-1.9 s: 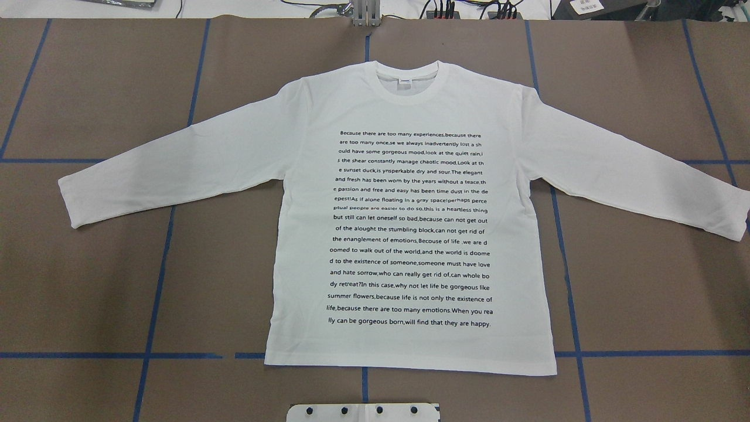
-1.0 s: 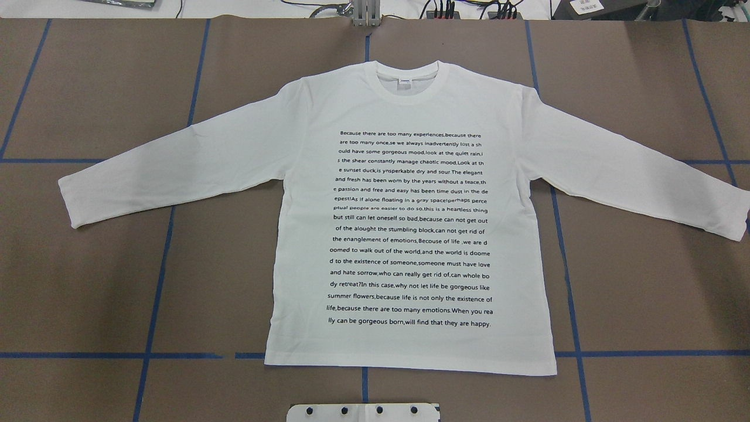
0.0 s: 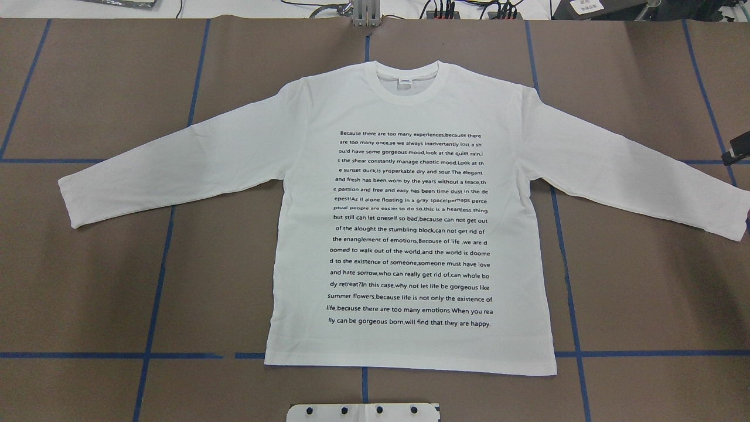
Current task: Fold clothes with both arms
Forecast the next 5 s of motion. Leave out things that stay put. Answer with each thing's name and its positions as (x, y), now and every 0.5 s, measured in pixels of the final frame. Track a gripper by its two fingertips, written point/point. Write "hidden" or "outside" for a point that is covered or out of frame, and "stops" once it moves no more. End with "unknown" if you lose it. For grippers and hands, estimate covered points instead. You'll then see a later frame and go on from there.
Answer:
white long-sleeved printed shirt: (409, 211) (409, 211) (409, 211) (409, 211) (409, 211) (409, 211) (408, 211) (407, 211) (404, 210) (393, 210) (384, 210)
robot's right gripper: (727, 161)/outside (740, 184)/outside (739, 189)/outside (731, 203)/outside (729, 206)/outside (727, 207)/outside (731, 199)/(734, 199) (719, 181)/(720, 181) (669, 138)/(669, 138) (550, 92)/(550, 92) (426, 30)/(426, 30)

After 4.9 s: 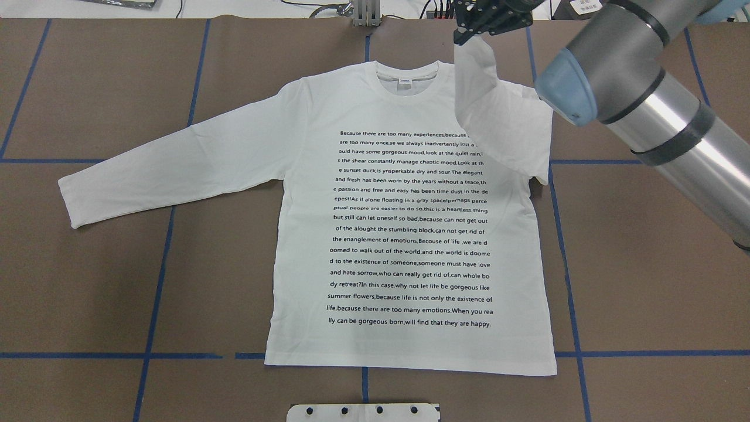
robot's left gripper: outside outside outside outside outside outside outside (5, 173)/(49, 167) (25, 186)/(69, 183) (28, 193)/(71, 191) (38, 200)/(80, 200)
robot's right gripper: (451, 40)/(451, 40) (348, 52)/(348, 52) (320, 92)/(321, 92) (281, 123)/(285, 122) (255, 131)/(289, 129) (303, 112)/(349, 110) (383, 100)/(428, 100) (445, 90)/(489, 90) (453, 91)/(497, 92) stops

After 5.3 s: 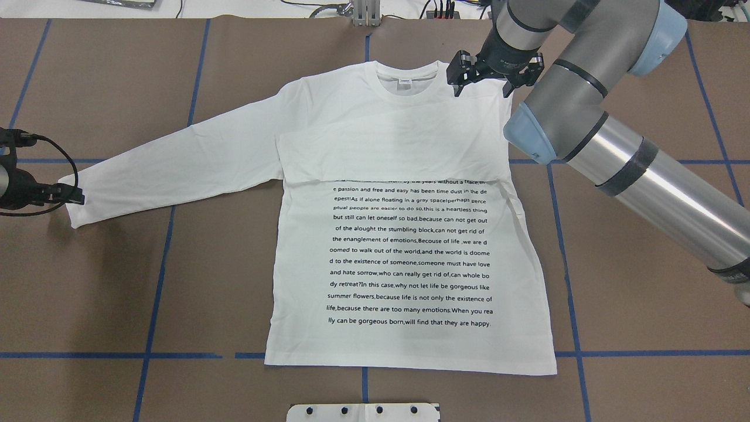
white long-sleeved printed shirt: (379, 216) (378, 216) (377, 216) (378, 216) (381, 216) (390, 217) (403, 221) stops
robot's left gripper: (42, 201)/(81, 201) (50, 202)/(84, 202) (60, 202)/(80, 202) (79, 203)/(82, 202) (103, 198)/(104, 198) (184, 151)/(185, 151) (308, 96)/(309, 95) (420, 112)/(421, 111) (451, 143)/(452, 143) (479, 148)/(481, 147) (487, 168)/(488, 167)
robot's right gripper: (457, 94)/(502, 94) (458, 93)/(503, 94) (459, 92)/(503, 93) (461, 93)/(505, 93) (486, 94)/(531, 96) (532, 122)/(577, 124) (581, 161)/(628, 160) (606, 182)/(653, 181) stops

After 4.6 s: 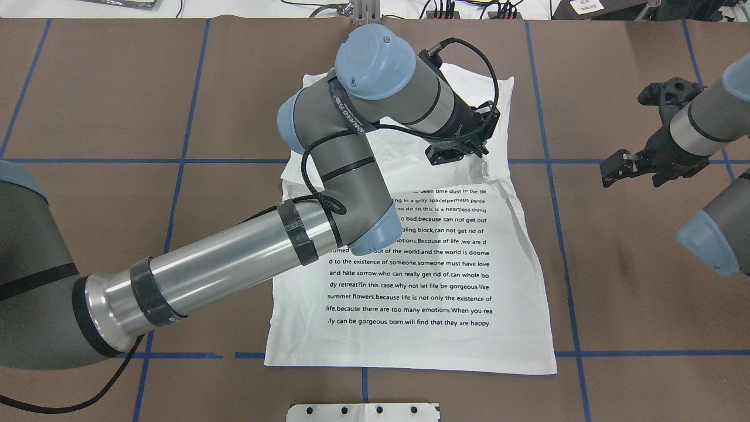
robot's left gripper: (481, 152)/(483, 151) (489, 174)/(491, 173) (490, 198)/(491, 197) (486, 210)/(490, 207) (459, 225)/(492, 207) (398, 241)/(443, 222) (320, 260)/(368, 248) (273, 270)/(322, 262) stops
robot's right gripper: (606, 184)/(653, 183) (605, 183)/(652, 182) (603, 184)/(650, 184) (601, 184)/(648, 184) (592, 180)/(639, 179) (564, 199)/(610, 201) (527, 274)/(572, 279) (524, 335)/(568, 339) (530, 354)/(574, 358) (533, 356)/(570, 359) (532, 359)/(569, 362)

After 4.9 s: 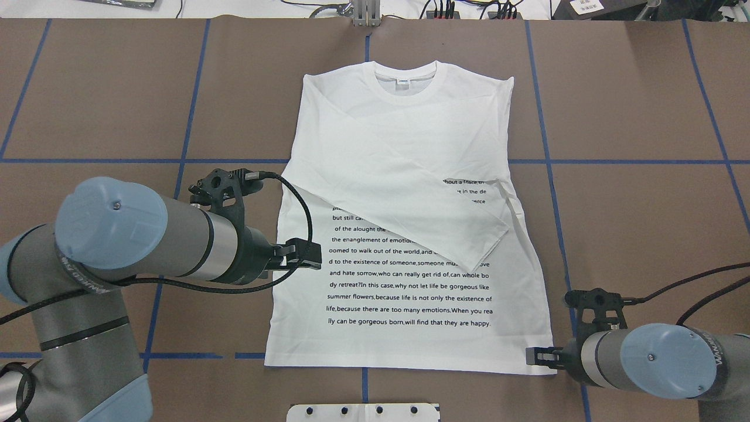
robot's left gripper: (269, 271)/(318, 263) (269, 271)/(318, 263) (269, 271)/(318, 263) (269, 272)/(317, 264) (258, 298)/(306, 288) (255, 353)/(302, 343) (252, 358)/(293, 349) (254, 355)/(289, 348) (260, 355)/(285, 350) (270, 355)/(279, 353) (280, 353)/(281, 352)
robot's right gripper: (533, 358)/(570, 361) (529, 359)/(562, 362) (539, 361)/(552, 362) (545, 361)/(546, 361) (542, 352)/(543, 352) (540, 346)/(541, 346) (540, 343)/(541, 343) (541, 341)/(542, 342) stops

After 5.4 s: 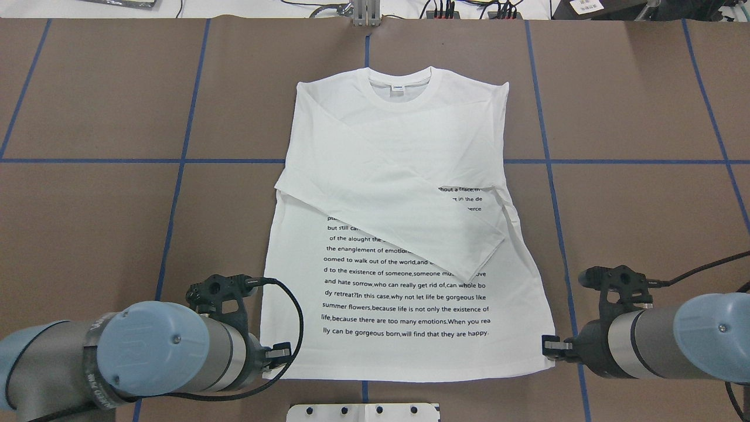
white long-sleeved printed shirt: (403, 232) (393, 267) (389, 281) (388, 262) (385, 231) (382, 211) (380, 203) (379, 195) (378, 189) (378, 183) (376, 179)
robot's left gripper: (268, 363)/(270, 362) (248, 405)/(250, 405) outside (245, 378)/(247, 378) (241, 292)/(243, 291) (227, 223)/(229, 222) (244, 184)/(246, 184) (247, 143)/(248, 143) (252, 126)/(254, 126) (249, 119)/(250, 119) (245, 116)/(247, 116)
robot's right gripper: (550, 352)/(551, 352) (560, 402)/(561, 402) (563, 399)/(564, 399) (542, 347)/(543, 347) (521, 272)/(522, 272) (508, 204)/(508, 204) (498, 153)/(499, 153) (500, 128)/(500, 128) (508, 123)/(509, 123) (515, 117)/(515, 117) (511, 114)/(512, 114)

